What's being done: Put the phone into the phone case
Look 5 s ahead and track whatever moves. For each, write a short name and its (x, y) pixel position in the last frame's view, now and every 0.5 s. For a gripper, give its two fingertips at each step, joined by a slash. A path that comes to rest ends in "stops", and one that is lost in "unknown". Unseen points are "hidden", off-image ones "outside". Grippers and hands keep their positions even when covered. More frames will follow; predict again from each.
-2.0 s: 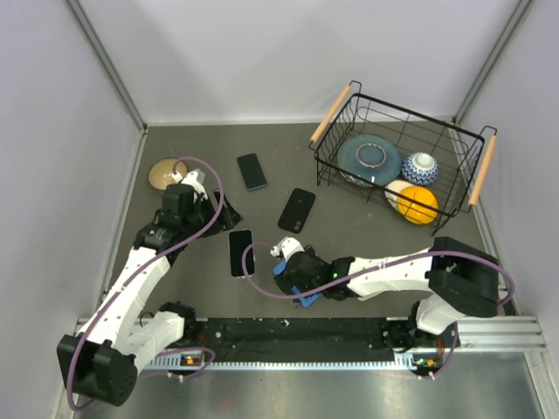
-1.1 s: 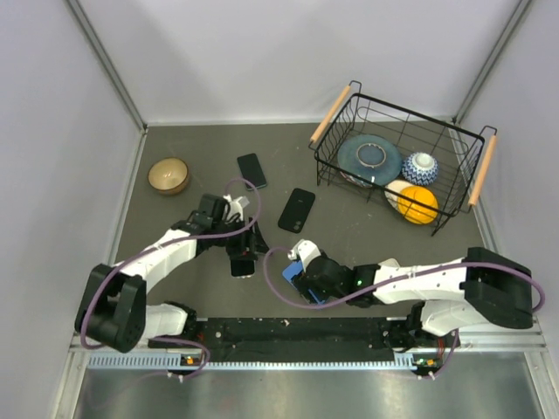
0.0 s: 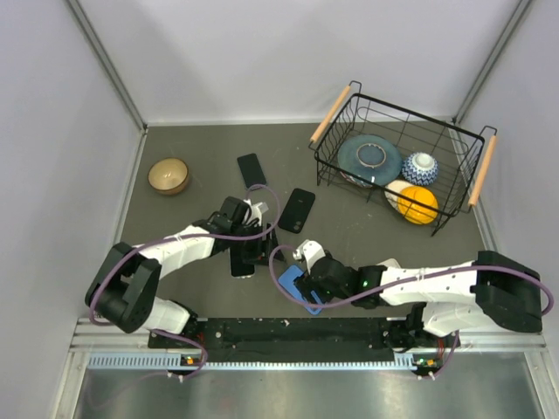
robot's left gripper: (270, 263)/(285, 261) (265, 258)/(282, 256) (264, 257)/(281, 255) (267, 256)/(283, 254) (273, 262)/(288, 260) (274, 271)/(288, 269) (274, 284)/(291, 276) (281, 292)/(297, 280) (286, 295)/(298, 283) (289, 288)/(292, 285) (297, 285)/(298, 284)

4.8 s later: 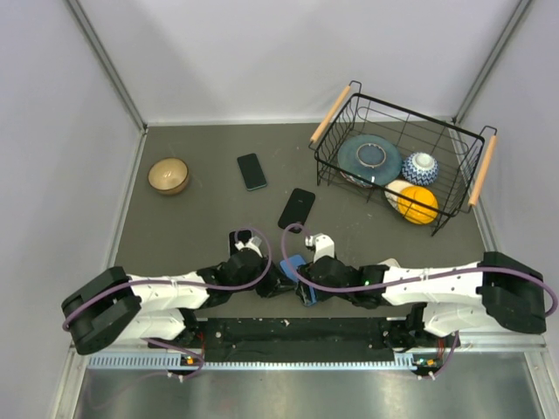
blue phone: (300, 280) (300, 282) (301, 284) (302, 285) (301, 285) (300, 284) (299, 284) (296, 285) (299, 288) (302, 291) (305, 291)
cream phone case: (377, 280) (377, 280) (377, 280) (377, 280) (370, 277) (363, 273) (356, 270) (336, 262) stops
robot's right gripper: (299, 291)/(316, 282) (298, 284)/(320, 275) (353, 255)/(372, 255) (345, 249)/(359, 229) (359, 272)/(362, 252) (358, 277)/(360, 266) (349, 257)/(349, 257) (335, 245)/(335, 245) (327, 239)/(341, 233) (316, 265)/(313, 243) (310, 271)/(304, 254)

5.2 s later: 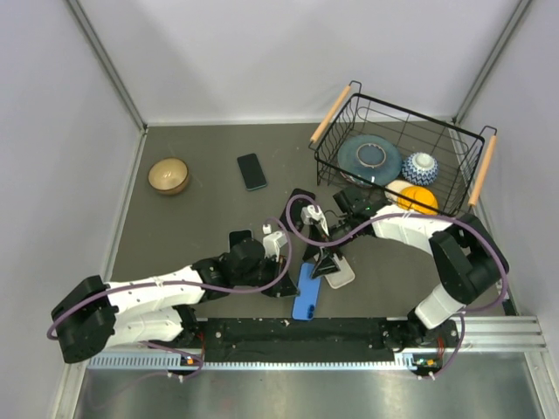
blue phone: (307, 291) (307, 277) (305, 260) (298, 254) (292, 248) (286, 245) (279, 248) (273, 250) (274, 258) (274, 259) (285, 262)
cream phone case: (332, 262) (332, 262) (332, 262) (332, 262) (332, 262) (332, 262) (332, 262) (332, 262) (331, 262) (322, 260) (317, 262)
robot's left gripper: (298, 292)/(299, 292) (295, 291)/(296, 291) (250, 227)/(270, 222) (256, 249)/(268, 235) (270, 247)/(280, 235) (282, 242)/(282, 242) (272, 247)/(272, 247) (268, 249)/(268, 249) (268, 256)/(268, 256) (269, 258)/(269, 258) (286, 269)/(286, 269)
robot's right gripper: (309, 277)/(303, 261) (308, 272)/(308, 272) (308, 249)/(308, 249) (297, 250)/(297, 250) (293, 250)/(293, 250) (291, 265)/(294, 258) (297, 285)/(310, 258) (332, 244)/(353, 232) (339, 259)/(348, 256) (334, 259)/(334, 259) (325, 268)/(326, 269)

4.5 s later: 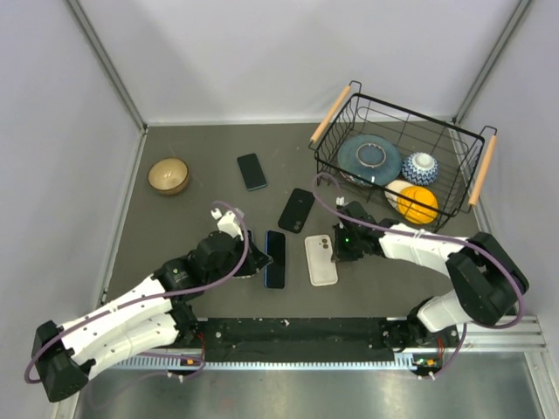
blue phone: (275, 260) (286, 262) (296, 264) (306, 265) stops
cream phone case: (321, 260) (317, 262) (313, 265) (309, 267) (310, 267) (308, 266) stops
robot's left gripper: (270, 259)/(270, 259) (287, 270)/(287, 270) (294, 267)/(294, 267) (302, 263)/(302, 263) (299, 260)/(299, 260) (299, 259)/(299, 259) (297, 264)/(302, 262) (284, 265)/(297, 261) (288, 255)/(295, 254) (292, 254)/(293, 254) (290, 260)/(295, 260)
robot's right gripper: (333, 260)/(333, 260) (325, 269)/(325, 269) (323, 264)/(329, 266) (324, 265)/(334, 268) (322, 265)/(331, 268) (316, 272)/(324, 274) (312, 274)/(319, 276) (315, 274)/(323, 277) (312, 266)/(320, 268) (308, 264)/(315, 265) (308, 264)/(317, 265)

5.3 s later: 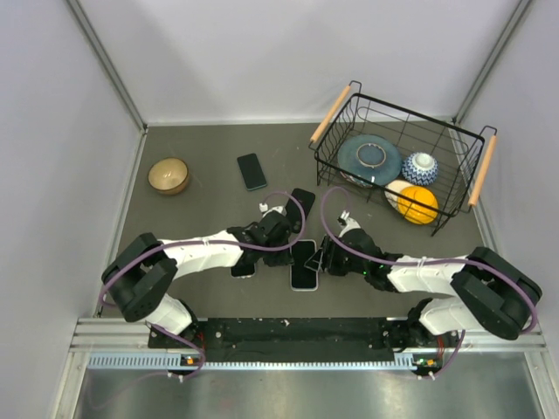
blue phone: (304, 265) (304, 265) (306, 267) (306, 266) (299, 272) (295, 272) (295, 270) (294, 267) (291, 258) stops
cream phone case: (304, 265) (304, 265) (306, 267) (306, 266) (299, 272) (295, 272) (295, 270) (294, 267) (291, 258) stops
robot's left gripper: (292, 263)/(292, 263) (293, 265)/(293, 265) (295, 264)/(295, 264) (295, 264)/(295, 264) (278, 262)/(292, 259) (271, 254)/(283, 253) (285, 254)/(285, 254) (284, 269)/(288, 266) (289, 275)/(290, 275) stops
robot's right gripper: (307, 264)/(317, 266) (306, 265)/(315, 267) (310, 268)/(315, 269) (310, 270)/(312, 271) (307, 274)/(307, 274) (302, 273)/(302, 273) (303, 273)/(303, 273) (301, 265)/(301, 265) (299, 259)/(299, 260) (297, 268)/(297, 269) (299, 269)/(299, 269)

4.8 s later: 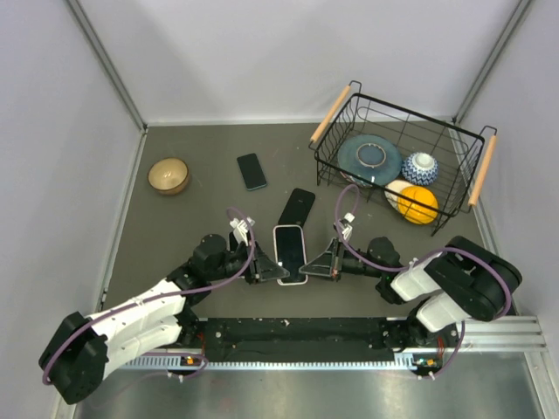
blue phone: (290, 255) (290, 258) (291, 261) (292, 261) (293, 260) (294, 259) (295, 257) (299, 260) (314, 263) (319, 264) (319, 264)
cream phone case: (290, 255) (290, 258) (291, 261) (292, 261) (293, 260) (294, 259) (295, 257) (299, 260) (314, 263) (319, 264) (319, 264)
robot's left gripper: (287, 273)/(288, 272) (287, 274)/(287, 274) (287, 280)/(288, 280) (287, 282)/(288, 282) (290, 277)/(291, 277) (290, 278)/(291, 278) (291, 278)/(291, 278) (274, 279)/(288, 278) (254, 260)/(277, 261) (238, 242)/(265, 240) (238, 221)/(266, 217)
robot's right gripper: (299, 270)/(299, 270) (298, 268)/(299, 270) (295, 251)/(295, 254) (299, 248)/(299, 248) (302, 242)/(303, 243) (301, 238)/(303, 238) (302, 234)/(302, 234) (307, 238)/(307, 238) (325, 245)/(326, 245) (335, 235)/(338, 235) (329, 239)/(329, 239)

